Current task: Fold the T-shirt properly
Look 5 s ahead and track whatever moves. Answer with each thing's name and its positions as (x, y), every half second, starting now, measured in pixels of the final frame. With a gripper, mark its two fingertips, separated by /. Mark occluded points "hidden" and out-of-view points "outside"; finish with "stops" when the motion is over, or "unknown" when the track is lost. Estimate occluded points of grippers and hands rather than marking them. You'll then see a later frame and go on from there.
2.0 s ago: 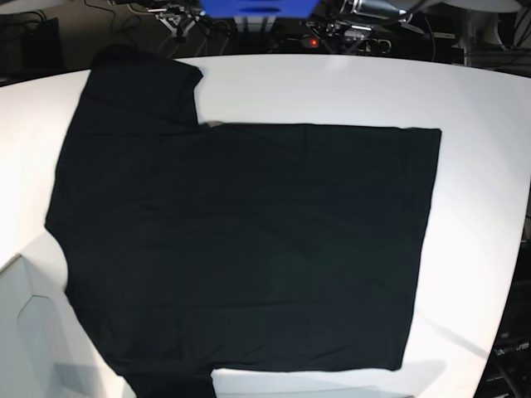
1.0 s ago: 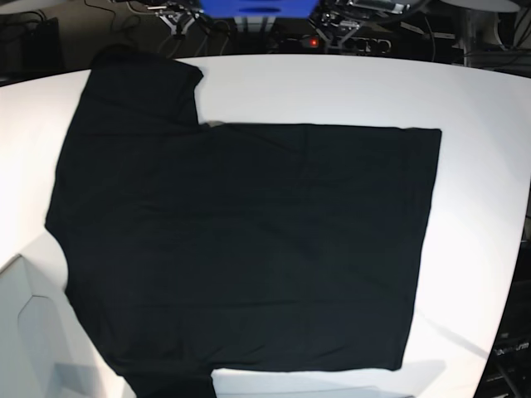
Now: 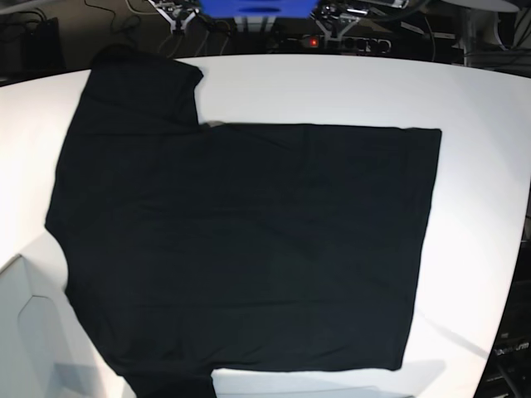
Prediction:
robot's left gripper: (326, 13)/(326, 13) (328, 10)/(328, 10) (350, 1)/(349, 1) outside (387, 49)/(387, 49) (436, 91)/(426, 92) (443, 118)/(416, 124) (442, 125)/(418, 133) (437, 134)/(427, 137) (431, 129)/(430, 129) (432, 130)/(431, 131)
robot's right gripper: (189, 4)/(187, 4) outside outside outside (140, 41)/(138, 42) (149, 73)/(128, 75) (151, 92)/(125, 95) (150, 98)/(124, 100) (132, 105)/(106, 107) (108, 113)/(77, 113) (107, 108)/(77, 107)

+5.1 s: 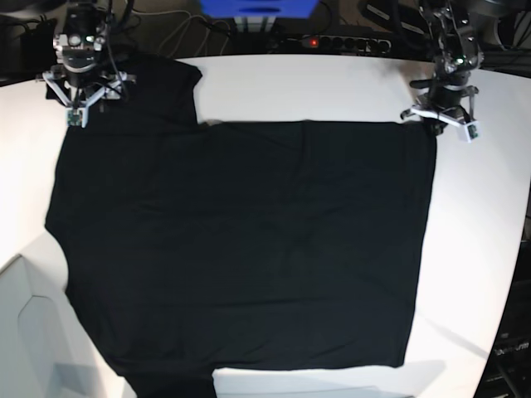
black T-shirt: (230, 229) (230, 229) (233, 226) (233, 226) (233, 225) (232, 225) (232, 225) (232, 226) (233, 212) (236, 228) (240, 244)
robot's left gripper: (432, 130)/(431, 131) (432, 130)/(431, 130) (442, 129)/(442, 130) (442, 127)/(441, 127) (442, 126)/(441, 127) (442, 127)/(441, 127) (442, 126)/(441, 126) (452, 134)/(451, 134) (453, 116)/(452, 116) (454, 123)/(453, 123) (459, 181)/(458, 181)
robot's right gripper: (103, 108)/(73, 107) (110, 105)/(82, 108) (102, 107)/(100, 108) (89, 116)/(87, 117) (91, 103)/(63, 110) (97, 93)/(69, 100) (92, 102)/(83, 103) (76, 118)/(74, 119) (60, 101)/(58, 101) (62, 121)/(60, 121) (78, 189)/(76, 189)

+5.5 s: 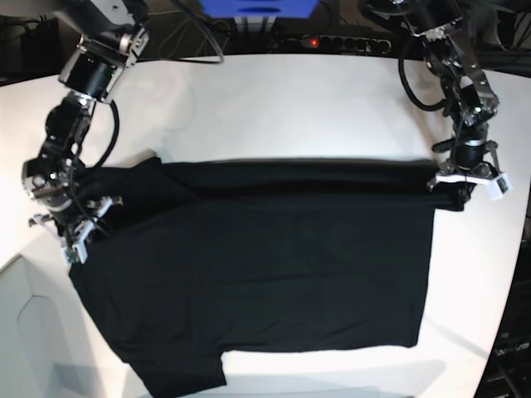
black T-shirt: (243, 260) (245, 267) (245, 269) (245, 269) (245, 269) (245, 269) (243, 266) (240, 261) (243, 284) (237, 234) (236, 197)
robot's left gripper: (460, 204)/(459, 205) (461, 227)/(461, 227) (444, 233)/(443, 234) (452, 221)/(436, 232) (448, 188)/(424, 204) (431, 186)/(416, 195) (421, 188)/(420, 189) (432, 193)/(431, 194) (451, 234)/(449, 235) (435, 170)/(434, 171) (432, 110)/(431, 111)
robot's right gripper: (92, 236)/(90, 236) (102, 266)/(100, 266) (105, 271)/(103, 271) (123, 260)/(103, 265) (104, 233)/(82, 240) (63, 199)/(42, 201) (70, 200)/(55, 201) (48, 195)/(45, 196) (30, 261)/(27, 262) (31, 178)/(27, 179) (37, 123)/(33, 124)

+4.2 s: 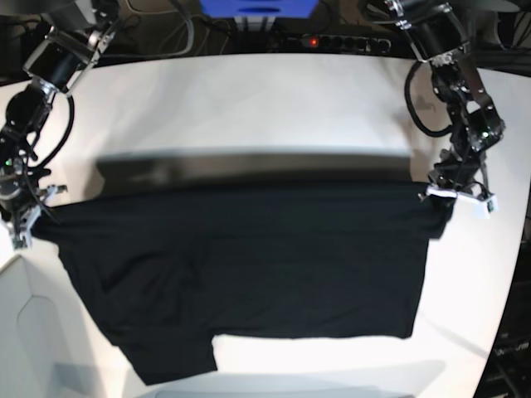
black T-shirt: (239, 266) (236, 213) (236, 186) (236, 182) stops
robot's left gripper: (443, 206)/(441, 207) (432, 141)/(431, 141) (432, 104)/(430, 105) (431, 100)/(430, 101) (468, 108)/(441, 119) (466, 209)/(442, 224) (430, 250)/(404, 262) (423, 258)/(398, 270) (419, 260)/(393, 270) (410, 261)/(409, 261) (406, 258)/(406, 259)
robot's right gripper: (32, 222)/(28, 223) (32, 150)/(29, 150) (41, 116)/(37, 117) (46, 96)/(43, 97) (45, 115)/(26, 121) (66, 235)/(47, 237) (105, 281)/(87, 280) (102, 271)/(83, 269) (99, 266)/(81, 264) (91, 261)/(89, 261) (87, 262)/(84, 262)

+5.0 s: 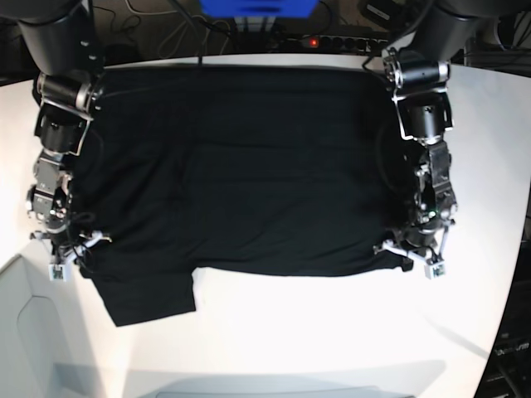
black T-shirt: (233, 179) (233, 179) (235, 162) (235, 146) (235, 136) stops
robot's left gripper: (406, 258)/(406, 259) (413, 272)/(412, 272) (428, 246)/(427, 246) (441, 196)/(440, 196) (437, 168)/(437, 168) (447, 153)/(434, 161) (450, 165)/(430, 179) (434, 176)/(429, 180) (438, 178)/(437, 179) stops
robot's right gripper: (87, 262)/(84, 262) (79, 272)/(77, 272) (72, 250)/(69, 250) (62, 201)/(60, 201) (74, 173)/(72, 173) (79, 183)/(60, 186) (84, 191)/(64, 193) (83, 197)/(63, 200) (78, 209)/(54, 211) (99, 212)/(77, 215) (109, 201)/(92, 205)

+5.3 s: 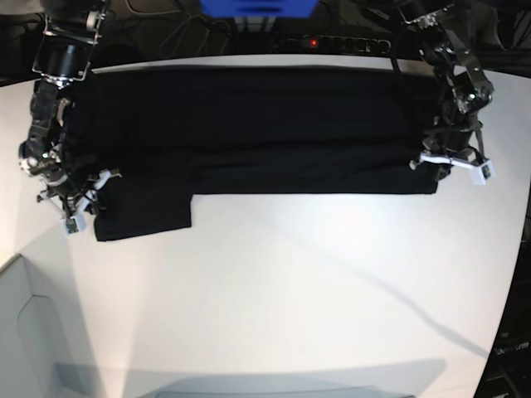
black T-shirt: (237, 135) (239, 133) (240, 132) (242, 130) (242, 130) (242, 128) stops
robot's left gripper: (439, 177)/(438, 177) (439, 175)/(438, 175) (448, 166)/(447, 167) (453, 159)/(452, 159) (453, 158)/(452, 158) (450, 151)/(449, 152) (450, 137)/(449, 138) (450, 139)/(449, 139) (464, 130)/(444, 141) (463, 128)/(443, 141) (455, 116)/(435, 127)
robot's right gripper: (102, 210)/(100, 210) (79, 206)/(77, 206) (84, 170)/(82, 171) (88, 153)/(86, 154) (88, 145)/(86, 146) (83, 135)/(81, 135) (90, 127)/(87, 128) (90, 120)/(83, 123) (68, 130)/(47, 134) (104, 133)/(83, 137) (106, 129)/(86, 133)

